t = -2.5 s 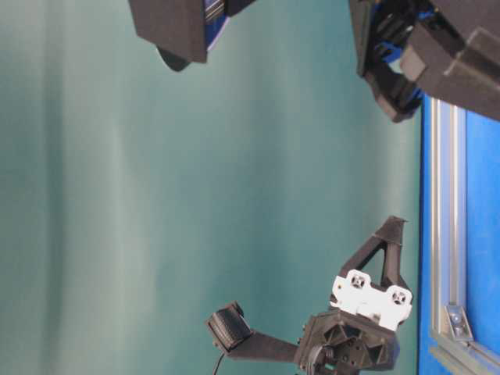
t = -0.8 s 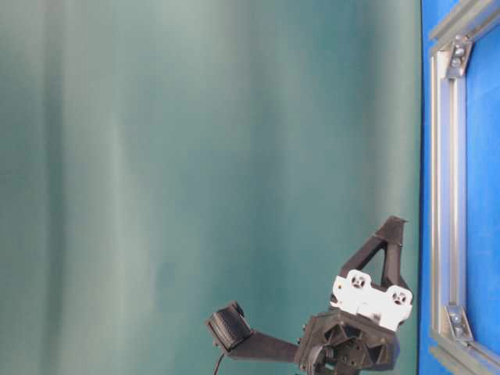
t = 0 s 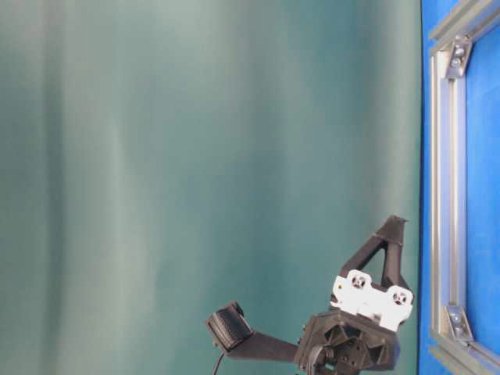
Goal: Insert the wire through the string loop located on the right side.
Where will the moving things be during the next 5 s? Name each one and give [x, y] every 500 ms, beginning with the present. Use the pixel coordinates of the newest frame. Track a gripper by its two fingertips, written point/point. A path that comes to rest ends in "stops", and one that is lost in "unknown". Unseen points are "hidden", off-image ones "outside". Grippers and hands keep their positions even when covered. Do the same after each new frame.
left gripper: [400, 218]/[397, 216] [401, 217]/[397, 216] [401, 217]/[398, 216] [401, 217]/[398, 216] [402, 217]/[398, 216] [402, 217]/[398, 216] [402, 217]/[398, 216] [403, 216]/[399, 214] [419, 206]/[415, 204] outside outside

